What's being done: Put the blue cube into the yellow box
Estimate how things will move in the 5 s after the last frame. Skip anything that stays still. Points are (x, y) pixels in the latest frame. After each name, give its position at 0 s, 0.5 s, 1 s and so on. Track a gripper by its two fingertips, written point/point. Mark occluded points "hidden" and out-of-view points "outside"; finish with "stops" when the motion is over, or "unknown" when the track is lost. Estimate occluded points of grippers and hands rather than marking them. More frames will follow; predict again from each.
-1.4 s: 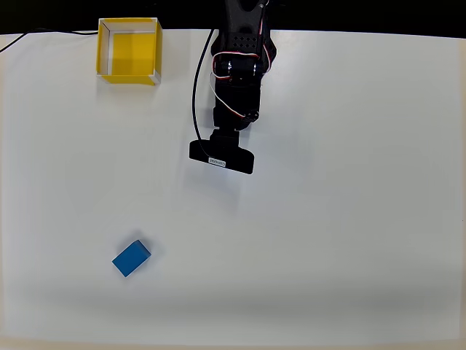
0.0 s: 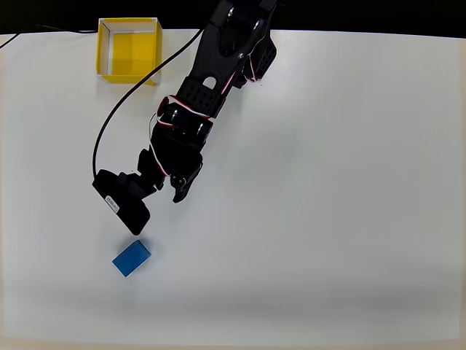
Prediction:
blue cube: (132, 258) (132, 258) (132, 258) (132, 258) (131, 259) (131, 260) (120, 249) (82, 175) (73, 64) (91, 40) (107, 43)
gripper: (161, 192)/(172, 200) (116, 223)/(147, 263) (105, 250)/(140, 287) (118, 261)/(152, 293) (125, 255)/(148, 276) (125, 254)/(141, 265) (112, 258)/(130, 269) (71, 165)/(88, 181) (70, 46)/(76, 67) (98, 30)/(101, 51) (113, 30)/(116, 51)

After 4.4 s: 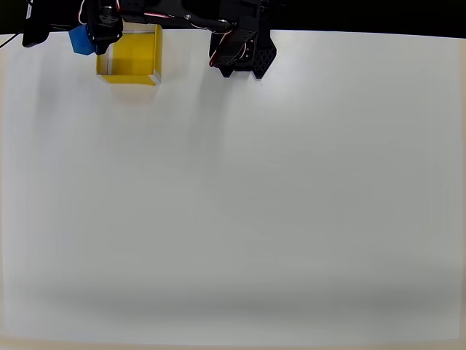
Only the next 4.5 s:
blue cube: (88, 39) (104, 42) (118, 46) (122, 50) (135, 56) stops
gripper: (92, 28)/(95, 49) (110, 31)/(112, 51) (126, 35)/(129, 55) (126, 39)/(129, 58) (129, 36)/(132, 76) (121, 26)/(128, 69) (96, 55)/(111, 95) (156, 158)/(166, 164) (223, 171)/(223, 171) (232, 146)/(232, 146)

